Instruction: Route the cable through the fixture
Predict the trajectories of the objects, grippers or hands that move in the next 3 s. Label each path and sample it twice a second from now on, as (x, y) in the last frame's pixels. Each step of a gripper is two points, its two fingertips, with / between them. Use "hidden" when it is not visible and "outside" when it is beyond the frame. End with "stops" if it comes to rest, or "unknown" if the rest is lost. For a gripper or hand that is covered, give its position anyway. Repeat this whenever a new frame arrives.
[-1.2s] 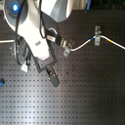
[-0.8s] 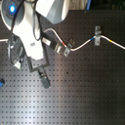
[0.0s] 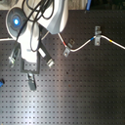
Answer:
robot's right gripper: (40, 41)/(40, 40) (36, 38)/(36, 37) (34, 34)/(35, 33) (33, 34)/(34, 33) (33, 32)/(33, 32) (32, 32)/(33, 31) (32, 33)/(33, 32)

